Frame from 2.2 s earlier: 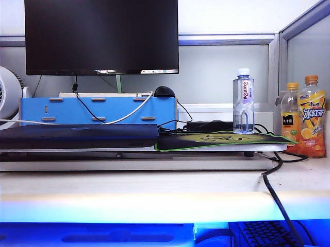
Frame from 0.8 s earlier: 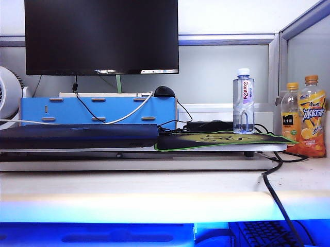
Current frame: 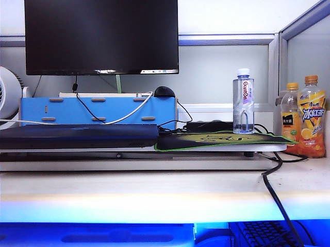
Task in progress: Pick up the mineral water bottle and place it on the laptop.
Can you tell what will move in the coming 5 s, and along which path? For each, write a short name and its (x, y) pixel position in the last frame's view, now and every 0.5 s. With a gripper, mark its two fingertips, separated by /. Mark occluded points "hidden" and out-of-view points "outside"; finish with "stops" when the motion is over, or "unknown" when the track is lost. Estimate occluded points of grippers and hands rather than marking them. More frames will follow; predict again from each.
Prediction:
robot's right gripper: outside (304, 25)/(306, 27) (281, 14)/(316, 32) (241, 48)/(275, 53) (240, 81)/(274, 77) (231, 85)/(262, 80) (236, 92)/(266, 87) (229, 93)/(258, 88) (227, 103)/(255, 98) (232, 103)/(259, 98) (238, 100)/(250, 98)

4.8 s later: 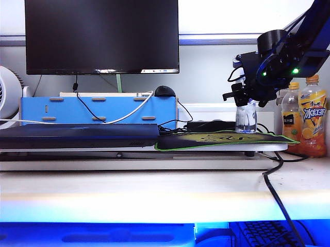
clear mineral water bottle with white cap: (246, 101) (244, 94) (239, 69) (203, 54) (163, 46) (135, 52) (120, 72) (97, 66) (106, 79) (105, 86) (104, 89)
robot's right gripper: (238, 101)/(251, 98) (237, 97)/(249, 94) (232, 67)/(244, 66) (194, 50)/(205, 50) (152, 43)/(163, 45) (125, 41)/(138, 43) (112, 77)/(125, 79) (87, 61)/(101, 63) (96, 78)/(110, 79) (90, 85)/(116, 86) (87, 63)/(119, 67)

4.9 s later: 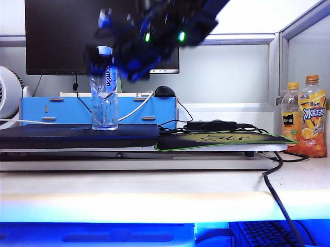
robot's right gripper: (86, 73)/(118, 76) outside outside outside outside outside outside outside outside outside outside

